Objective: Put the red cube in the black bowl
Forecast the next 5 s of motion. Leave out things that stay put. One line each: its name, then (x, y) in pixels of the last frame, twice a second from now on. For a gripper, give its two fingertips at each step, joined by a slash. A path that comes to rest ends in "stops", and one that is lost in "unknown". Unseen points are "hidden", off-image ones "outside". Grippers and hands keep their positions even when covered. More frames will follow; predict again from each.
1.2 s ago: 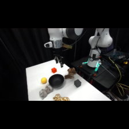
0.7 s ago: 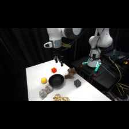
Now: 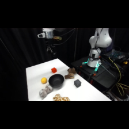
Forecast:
red cube: (54, 70) (54, 70) (54, 70) (54, 70) (54, 70) (54, 70) (54, 70) (54, 70) (54, 68) (53, 65) (53, 70)
robot gripper: (48, 52)/(55, 55) (49, 56)/(54, 59) (49, 60)/(53, 63) (50, 63)/(54, 65) (51, 65)/(55, 67) (52, 67)/(56, 70) (53, 69)/(57, 71) (54, 70)/(56, 72) (53, 67)/(56, 69) (52, 64)/(56, 67) (52, 69)/(56, 71)

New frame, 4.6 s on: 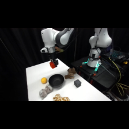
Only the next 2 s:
red cube: (53, 65) (53, 71) (55, 75) (56, 79) (57, 81)
robot gripper: (52, 64)/(56, 66) (52, 70)/(56, 72) (55, 74)/(59, 77) (55, 73)/(58, 76) (55, 73)/(58, 76)

